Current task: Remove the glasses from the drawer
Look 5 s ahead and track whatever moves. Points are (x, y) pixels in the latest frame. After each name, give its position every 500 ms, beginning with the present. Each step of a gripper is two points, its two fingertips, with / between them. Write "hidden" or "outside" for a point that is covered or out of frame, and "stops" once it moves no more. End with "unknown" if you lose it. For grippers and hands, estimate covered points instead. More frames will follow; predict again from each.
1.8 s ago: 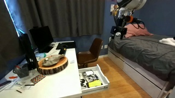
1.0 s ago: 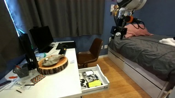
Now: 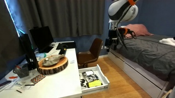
gripper: (115, 50)/(108, 52) (104, 59)/(99, 63) (102, 62)/(98, 67) (99, 68)/(96, 74) (93, 76)/(92, 82) (90, 76)/(89, 82) (89, 77)/(88, 83) (88, 78)/(87, 84) (86, 82)/(85, 87) (85, 83)/(84, 87) (85, 84)/(84, 86)

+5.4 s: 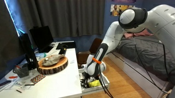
black and white glasses: (83, 86) (82, 85) (82, 82) (84, 78) (87, 74) (89, 70) (85, 66) (77, 68) (73, 72) (71, 72) (67, 72)
gripper: (84, 85)/(84, 86) (84, 84)/(84, 85) (84, 81)/(83, 82) (87, 77)/(87, 78) (91, 73)/(91, 74) (93, 69)/(93, 70) (89, 64)/(89, 64) (82, 66)/(82, 67) (78, 72)/(77, 73) (77, 72)/(77, 72) (70, 72)/(70, 73)

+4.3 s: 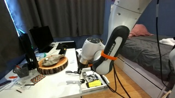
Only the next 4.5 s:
black and white glasses: (72, 72) (69, 72) (65, 72) (63, 72) stops
gripper: (78, 72)/(78, 72) (73, 72)/(73, 73) (66, 71)/(66, 72) (65, 71)/(65, 72) (66, 72)/(66, 73) (65, 71)/(66, 76) (64, 66)/(64, 75) (64, 56)/(63, 65) (76, 45)/(75, 53) (86, 40)/(83, 48)

